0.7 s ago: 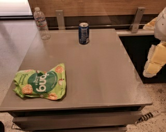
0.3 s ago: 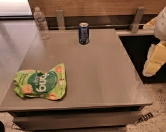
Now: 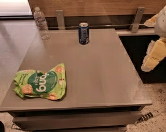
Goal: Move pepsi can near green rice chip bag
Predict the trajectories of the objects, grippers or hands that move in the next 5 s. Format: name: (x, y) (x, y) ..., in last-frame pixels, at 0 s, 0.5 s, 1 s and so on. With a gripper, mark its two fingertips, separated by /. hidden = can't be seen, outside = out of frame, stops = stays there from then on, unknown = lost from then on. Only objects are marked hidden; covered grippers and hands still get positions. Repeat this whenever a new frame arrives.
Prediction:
robot gripper: (144, 69)/(145, 24) (129, 49)/(139, 12) (116, 34)/(131, 4) (106, 27)/(122, 2) (100, 29)/(115, 7) (95, 29)/(110, 9) (90, 30)/(105, 12) (85, 32)/(99, 16) (80, 35)/(93, 21) (77, 35)/(87, 25) (77, 35)/(82, 28)

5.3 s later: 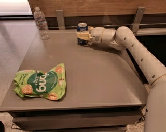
blue pepsi can: (82, 34) (82, 34) (83, 32) (88, 27) (95, 26) (97, 33) (95, 48) (91, 59) (86, 70) (83, 71) (83, 71)
robot gripper: (77, 35)/(82, 28) (76, 34)/(81, 28) (77, 33)/(82, 27) (82, 28)/(87, 22) (88, 26)/(93, 20) (90, 34)/(95, 26) (87, 50)/(93, 41) (82, 62)/(88, 51) (78, 73)/(84, 61) (75, 75)/(81, 62) (75, 75)/(81, 62)

